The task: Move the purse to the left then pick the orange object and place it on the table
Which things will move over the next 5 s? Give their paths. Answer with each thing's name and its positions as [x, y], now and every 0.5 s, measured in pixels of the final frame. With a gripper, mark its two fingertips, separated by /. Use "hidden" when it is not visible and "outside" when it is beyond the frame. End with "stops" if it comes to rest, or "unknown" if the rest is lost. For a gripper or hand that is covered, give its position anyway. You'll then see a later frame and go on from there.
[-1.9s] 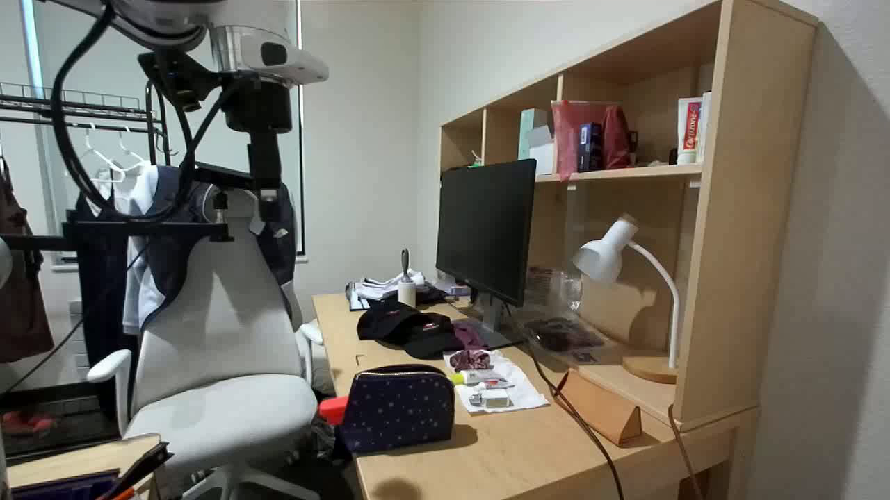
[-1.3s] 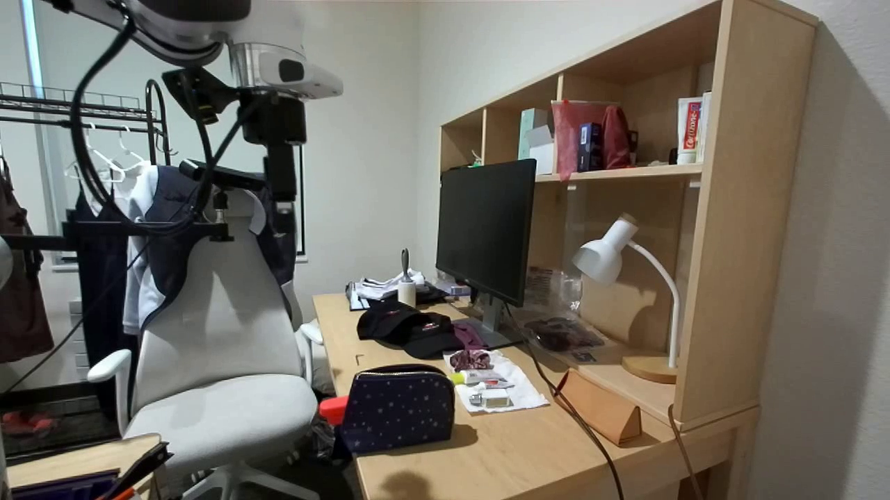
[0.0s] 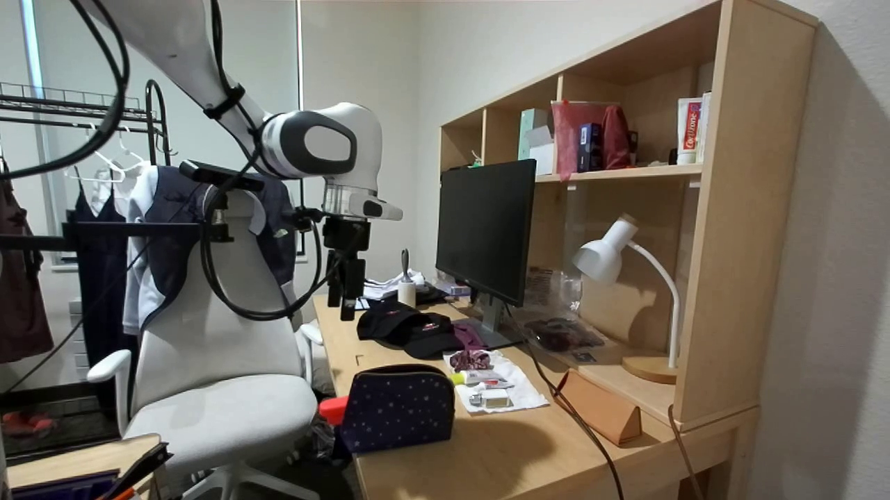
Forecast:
navy star-patterned purse: [399, 408] [399, 408] [399, 408] [399, 408] [399, 408] [399, 408] [398, 407] [396, 406] [389, 362] [382, 310] [377, 305]
gripper: [347, 319]/[335, 308] [369, 351]/[357, 336] [381, 366]/[370, 348] [385, 374]/[375, 355] [389, 373]/[377, 354] [388, 384]/[379, 365] [386, 383]/[382, 375] [384, 380]/[384, 379] [390, 336]/[388, 335] [381, 286]/[378, 285] [373, 279]/[371, 279]

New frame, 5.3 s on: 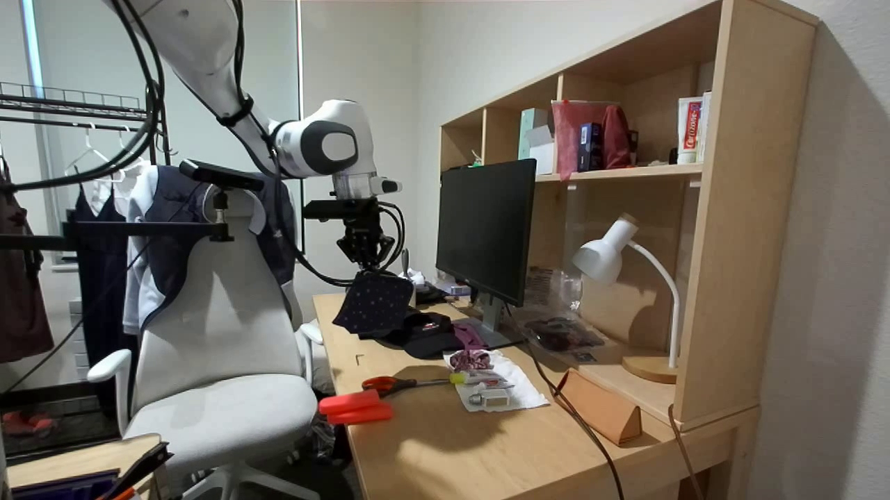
navy star-patterned purse: [374, 303] [379, 307] [373, 312] [364, 316] [362, 326] [360, 335] stops
gripper: [374, 281]/[371, 281] [380, 283]/[376, 284] [369, 293]/[366, 293] [364, 298]/[361, 298] [369, 299]/[366, 300] [358, 312]/[355, 313] [370, 304]/[357, 309] [401, 276]/[373, 287] [387, 302]/[350, 308] [341, 343]/[308, 342] [340, 346]/[308, 344]

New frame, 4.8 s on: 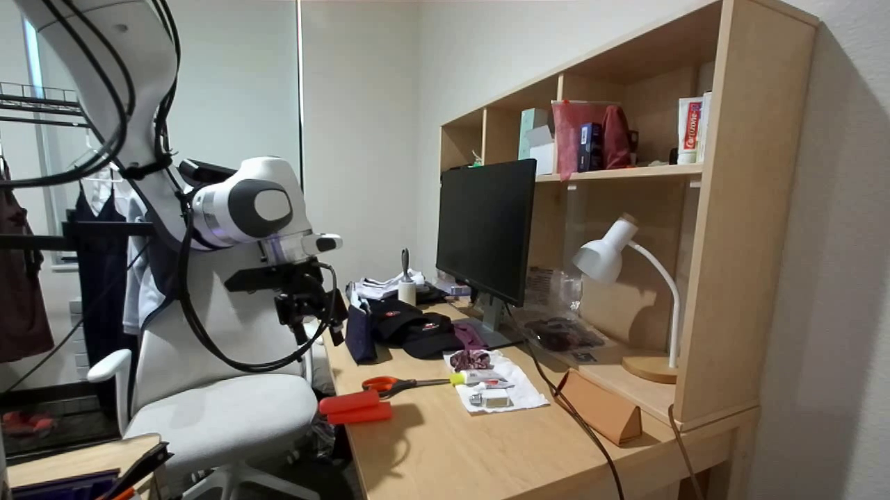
orange plastic case: [349, 404] [349, 404] [349, 404] [349, 404] [349, 404] [349, 404] [349, 404] [355, 397] [370, 385] [381, 393] [381, 412]
gripper: [338, 344]/[306, 343] [346, 354]/[319, 349] [336, 388]/[321, 377] [331, 405]/[324, 387] [334, 411]/[331, 391] [345, 412]/[344, 390] [353, 413]/[353, 401] [355, 411]/[355, 399] [378, 389]/[376, 378] [394, 395]/[390, 384] [389, 426]/[383, 412]

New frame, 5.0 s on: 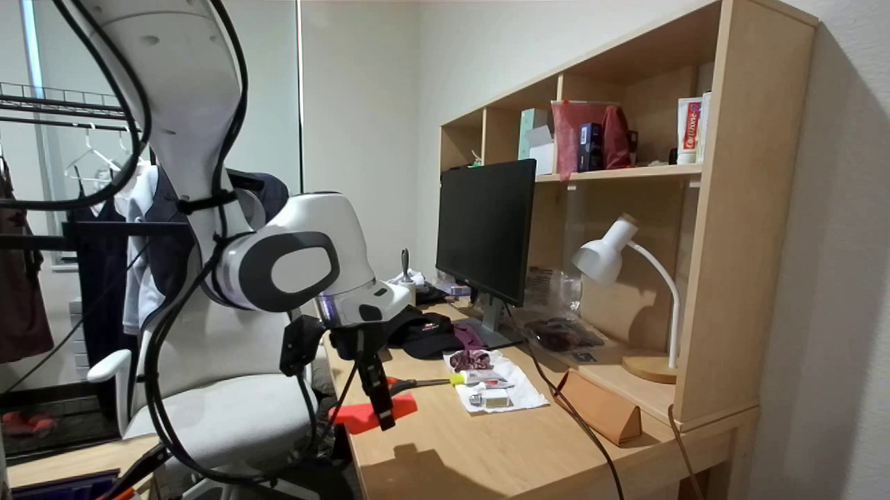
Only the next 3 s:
orange plastic case: [381, 412] [375, 428] [367, 429] [362, 442] stops
gripper: [389, 426]/[383, 412] [380, 441]/[377, 424] [373, 441]/[368, 425] [368, 449]/[362, 432] [376, 462]/[365, 428] [390, 425]/[375, 395] [379, 351]/[357, 335]

